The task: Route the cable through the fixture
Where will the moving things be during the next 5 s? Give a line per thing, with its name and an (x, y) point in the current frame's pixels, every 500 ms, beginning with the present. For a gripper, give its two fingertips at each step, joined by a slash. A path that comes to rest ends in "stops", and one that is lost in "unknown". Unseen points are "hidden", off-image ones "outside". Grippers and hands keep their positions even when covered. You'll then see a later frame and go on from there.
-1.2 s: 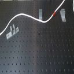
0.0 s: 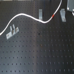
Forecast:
white cable with red band: (34, 19) (36, 20) (38, 21) (39, 21) (40, 21) (39, 21) (39, 21) (39, 20) (40, 21) (41, 21) (41, 21)
robot gripper: outside outside (60, 2)/(61, 1) (57, 2)/(58, 2) (55, 3)/(56, 2) (54, 4)/(55, 3) (54, 6)/(55, 5) (54, 8)/(55, 7) (53, 8)/(54, 7) (54, 11)/(56, 10) (53, 9)/(54, 9)

